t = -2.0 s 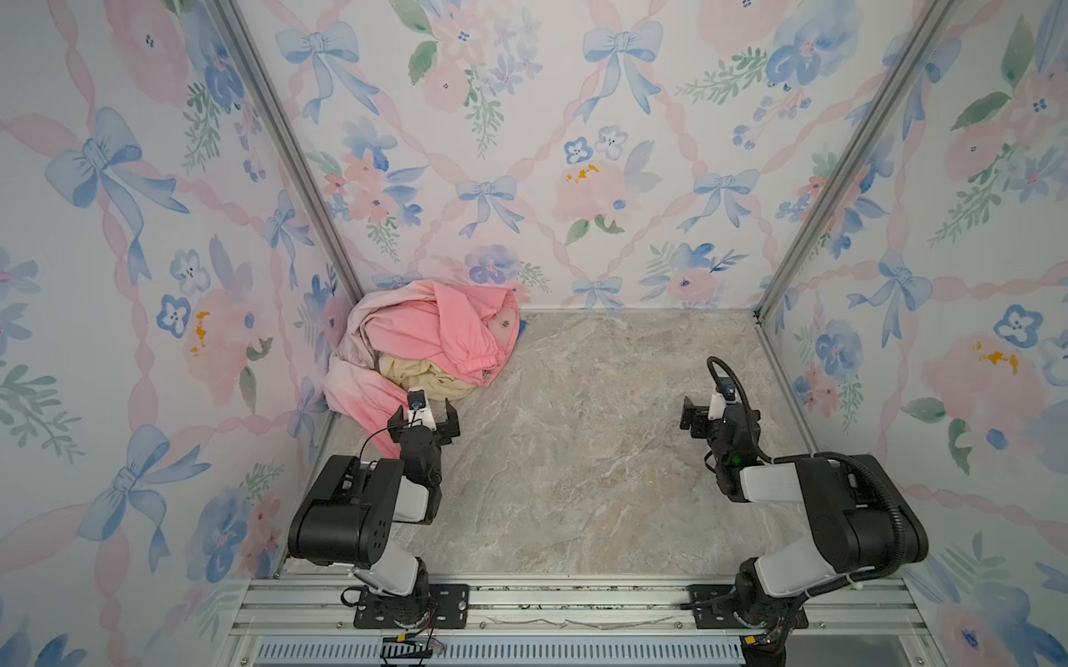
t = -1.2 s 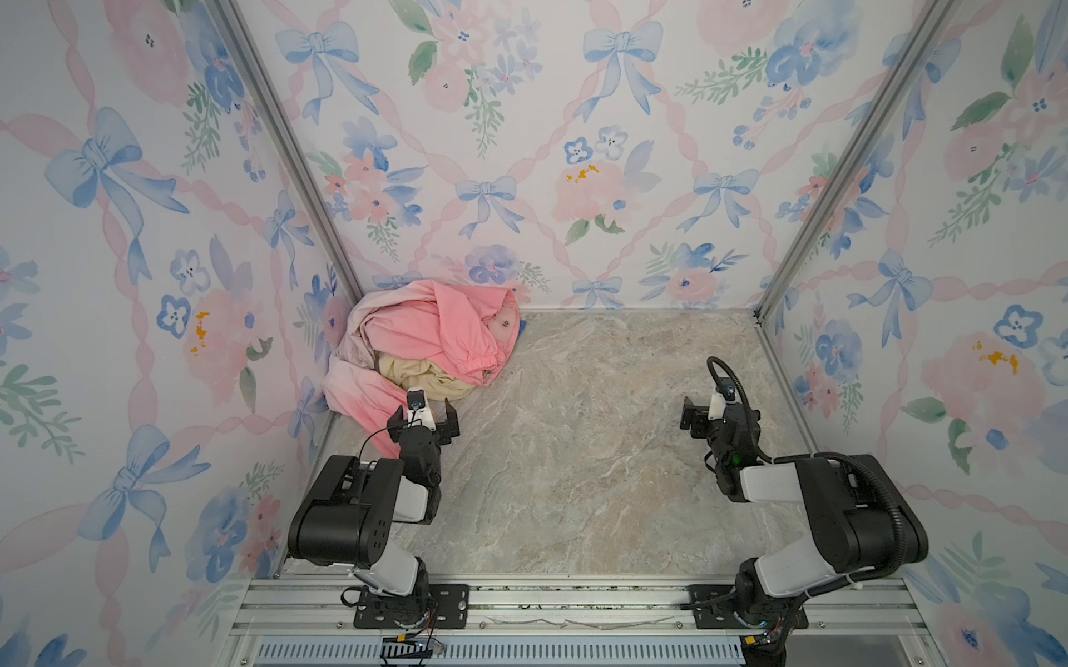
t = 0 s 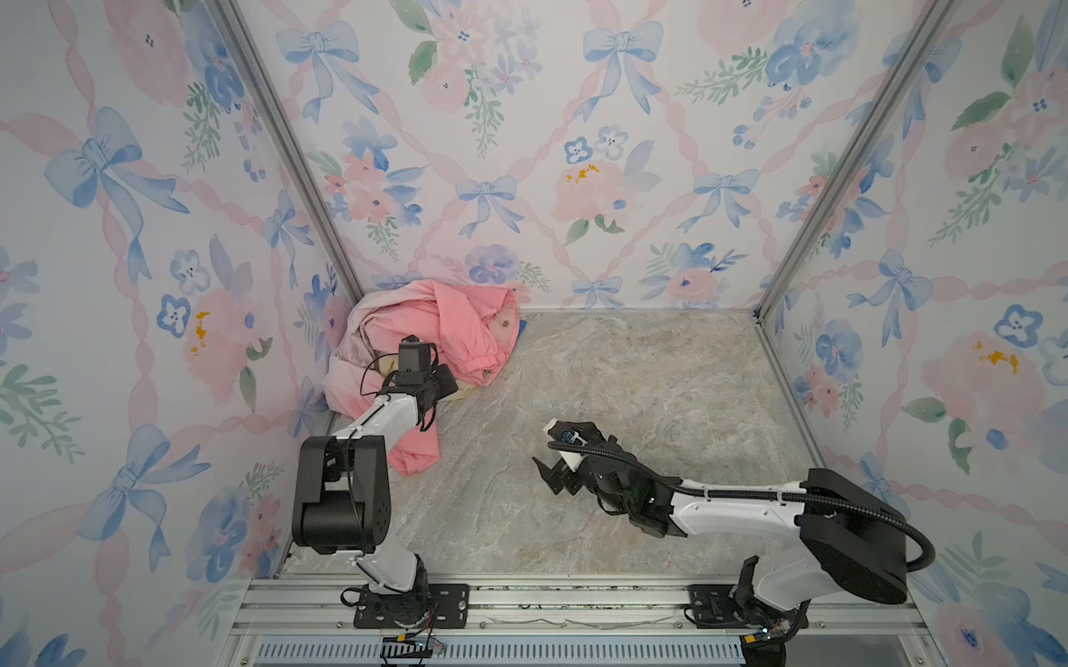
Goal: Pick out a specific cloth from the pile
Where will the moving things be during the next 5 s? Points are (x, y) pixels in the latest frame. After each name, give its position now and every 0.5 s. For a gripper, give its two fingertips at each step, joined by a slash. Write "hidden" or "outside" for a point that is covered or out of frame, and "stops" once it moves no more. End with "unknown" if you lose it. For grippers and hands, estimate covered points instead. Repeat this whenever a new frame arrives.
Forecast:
beige cloth: (424, 379) (424, 379) (424, 376) (427, 367) (410, 344) (467, 287) (626, 333) (650, 374) (641, 375) stops
robot's left gripper: (435, 384)/(451, 377) (435, 389)/(450, 380) (437, 385)/(449, 377) (436, 366)/(438, 365) (381, 284)/(382, 283) (481, 199)/(482, 199) (610, 273)/(611, 273) (587, 355)/(618, 366) (548, 365)/(585, 390) (545, 375)/(581, 400) (546, 375)/(582, 401)
robot's right gripper: (535, 458)/(566, 425) (535, 453)/(566, 421) (536, 448)/(567, 417) (564, 416)/(599, 394) (591, 401)/(629, 389) (632, 393)/(670, 393) (675, 395)/(718, 401) (687, 401)/(732, 407) (673, 378)/(713, 388) (681, 383)/(718, 396) (685, 393)/(703, 400)

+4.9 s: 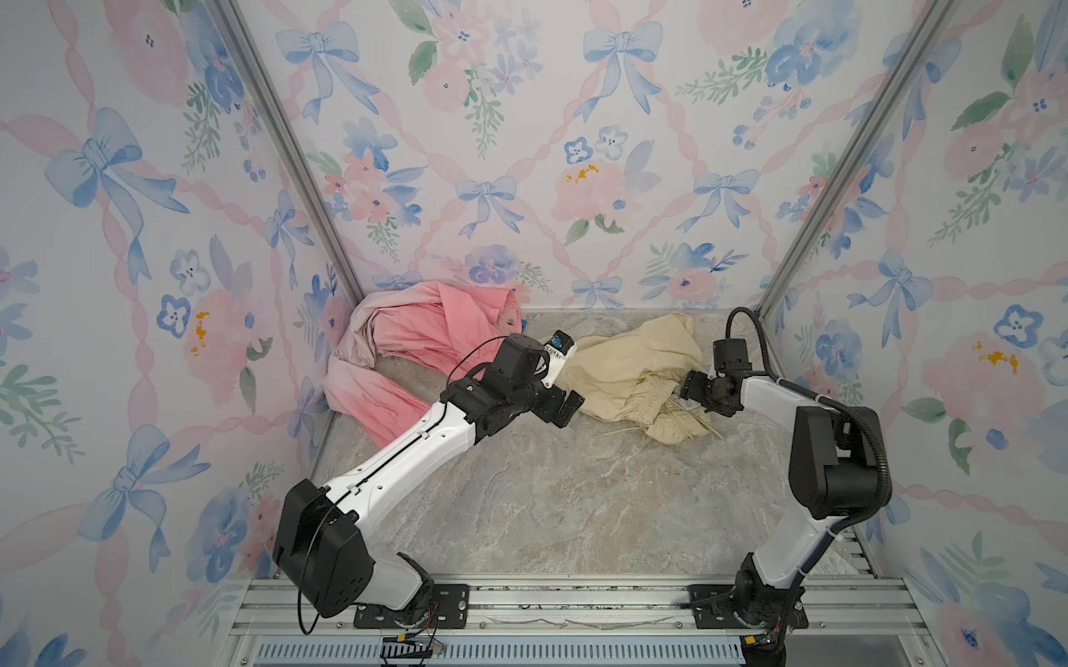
beige cloth: (641, 375) (644, 374) (709, 290) (678, 320) (719, 327) (661, 369) (663, 377) (663, 380) (674, 370) stops
robot's left gripper: (546, 375)/(582, 401) (544, 375)/(581, 400) (537, 370)/(574, 394) (534, 368)/(571, 391) (529, 363)/(566, 381) (525, 363)/(562, 381) (557, 378)/(588, 401) stops
robot's right gripper: (683, 390)/(711, 402) (700, 345)/(702, 345) (739, 195)/(741, 195) (726, 236)/(728, 236) (708, 241)/(709, 241) (680, 329)/(681, 330) (706, 354)/(707, 355) (668, 367)/(670, 367) (683, 351)/(698, 353) (678, 341)/(720, 345) (639, 417)/(666, 415)

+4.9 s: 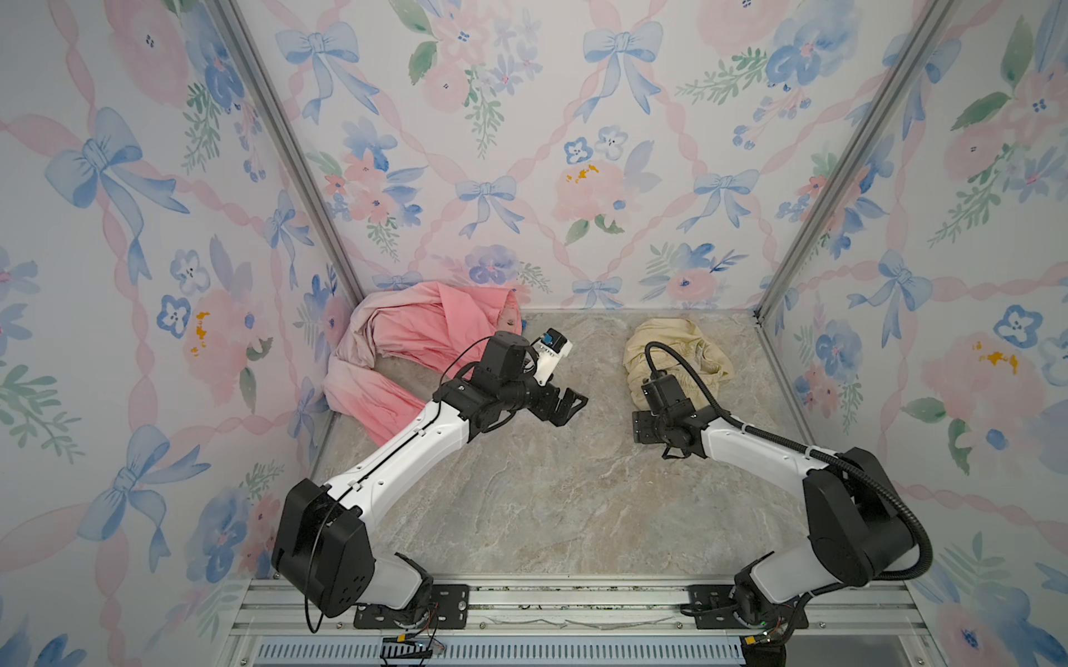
robot's left gripper: (553, 378)/(585, 401) (554, 380)/(586, 403) (554, 380)/(586, 403) (554, 380)/(587, 403) (554, 378)/(587, 402) (551, 378)/(584, 403) (470, 405)/(514, 412) (404, 417)/(448, 411) (408, 410)/(451, 407) stops
robot's right gripper: (639, 424)/(671, 422) (639, 406)/(652, 405) (660, 382)/(661, 382) (692, 341)/(707, 340) (685, 352)/(728, 349) (693, 385)/(740, 389) (732, 405)/(779, 418) (729, 439)/(774, 453) (729, 432)/(774, 446) (692, 410)/(735, 413) (687, 398)/(729, 400)

